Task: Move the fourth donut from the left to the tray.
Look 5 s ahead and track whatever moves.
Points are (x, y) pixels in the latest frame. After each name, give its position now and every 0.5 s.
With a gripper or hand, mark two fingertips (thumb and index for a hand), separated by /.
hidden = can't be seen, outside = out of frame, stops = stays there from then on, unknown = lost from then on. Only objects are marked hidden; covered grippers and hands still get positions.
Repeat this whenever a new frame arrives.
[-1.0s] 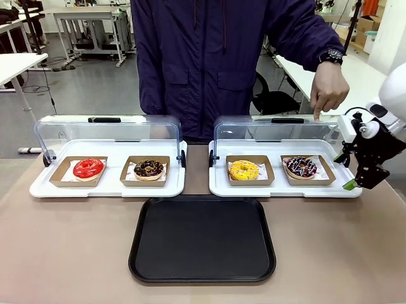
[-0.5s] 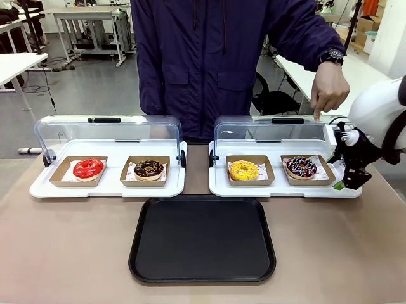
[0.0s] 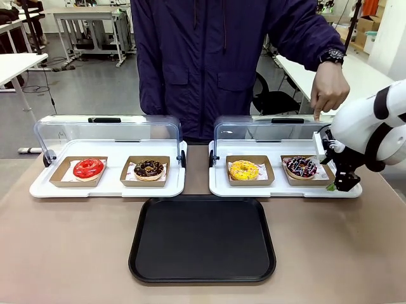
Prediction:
white-drizzled chocolate sprinkle donut in a cardboard box: (308, 170) (308, 170) (308, 170) (308, 170) (307, 167) (305, 161) (303, 155) (284, 157) (269, 162) (257, 167) (238, 174)
human hand with a wristwatch on the right: (313, 107)/(317, 121) (313, 107)/(317, 121) (313, 107)/(317, 121) (313, 107)/(317, 121) (313, 106)/(317, 120) (279, 123)/(284, 134) (246, 139)/(252, 148) stops
robot's right gripper: (322, 166)/(328, 190) (319, 166)/(326, 190) (320, 179)/(320, 180) (323, 182)/(324, 185) (324, 182)/(324, 182) (324, 182)/(324, 182) (320, 172)/(320, 172) (306, 175)/(306, 176) (274, 188)/(274, 188) (279, 186)/(279, 187) (254, 193)/(254, 194)

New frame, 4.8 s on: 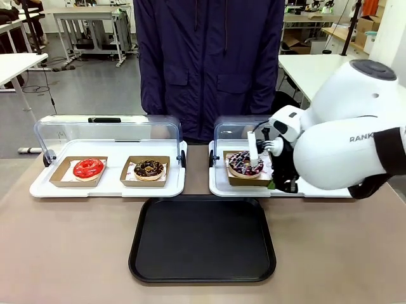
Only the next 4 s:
white-drizzled chocolate sprinkle donut in a cardboard box: (250, 168) (219, 182) (205, 203) (204, 216) (204, 221) stops
robot's right gripper: (268, 188)/(268, 188) (237, 205)/(237, 206) (223, 227)/(223, 228) (221, 241)/(221, 241) (221, 247)/(221, 248) (221, 238)/(222, 256) (222, 229)/(222, 250) (229, 205)/(230, 240) (230, 203)/(231, 238)

